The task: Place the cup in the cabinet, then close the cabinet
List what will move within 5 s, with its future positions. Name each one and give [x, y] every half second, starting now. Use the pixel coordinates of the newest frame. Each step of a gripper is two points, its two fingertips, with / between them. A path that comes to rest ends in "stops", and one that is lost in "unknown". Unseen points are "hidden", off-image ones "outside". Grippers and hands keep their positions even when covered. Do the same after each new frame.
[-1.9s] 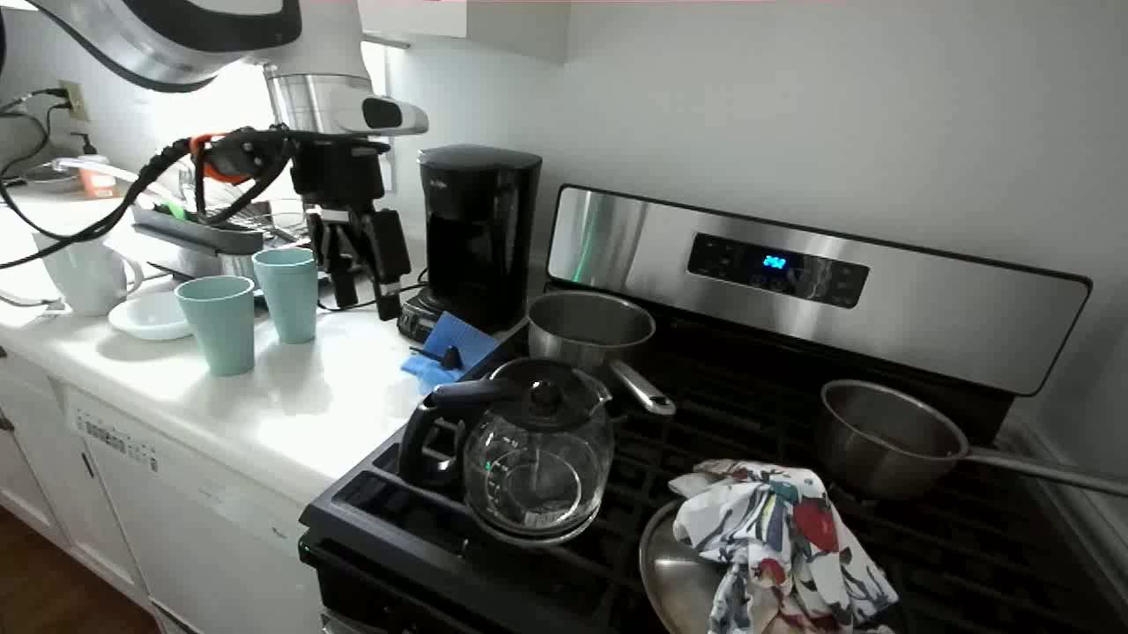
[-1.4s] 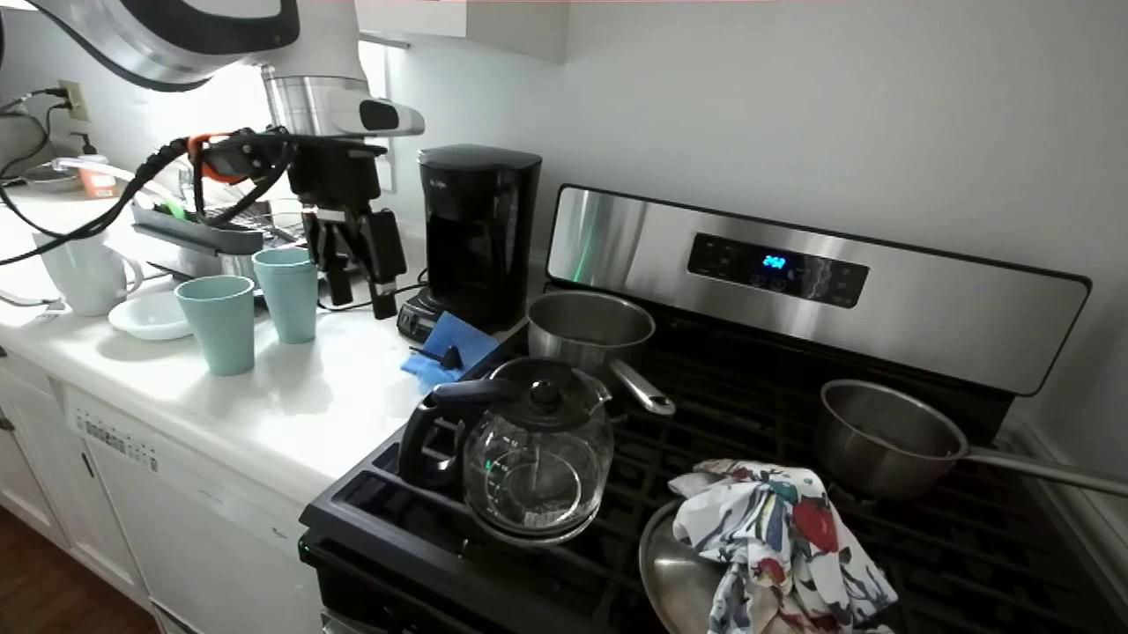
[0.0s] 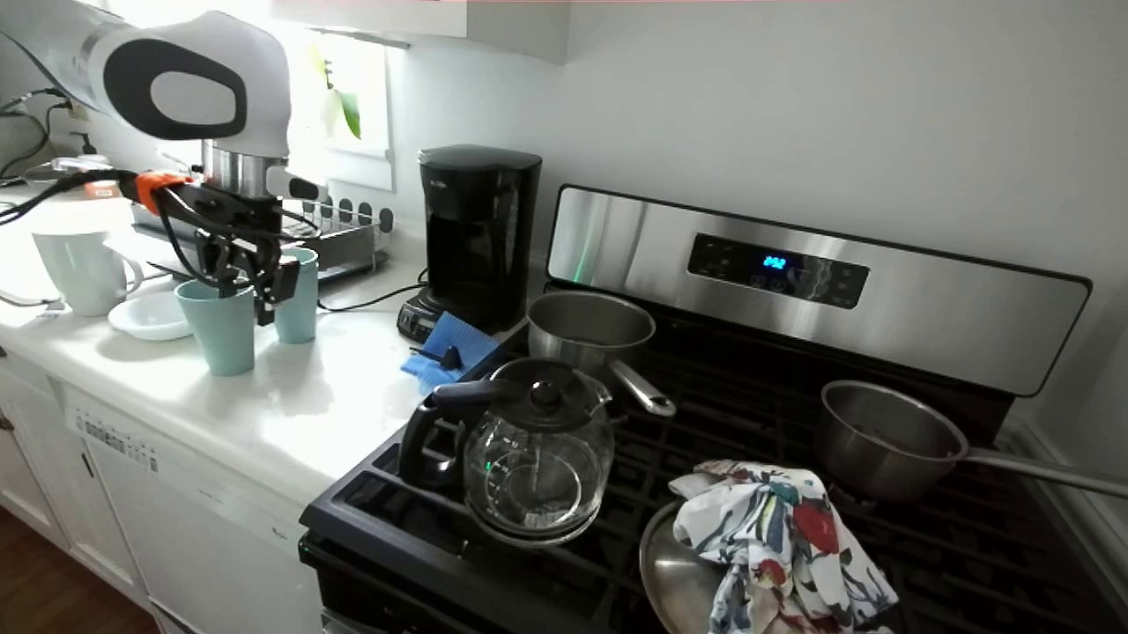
teal plastic cup: [220, 324] [222, 328] [241, 318] [238, 233] [235, 229] [256, 156] [271, 49] hidden hidden hidden hidden
gripper: [266, 324]/[231, 309] [257, 325]/[249, 322] [269, 311]/[267, 310] [267, 211]/[264, 210] [263, 201]/[260, 200] [276, 132]/[273, 132] outside outside outside outside outside

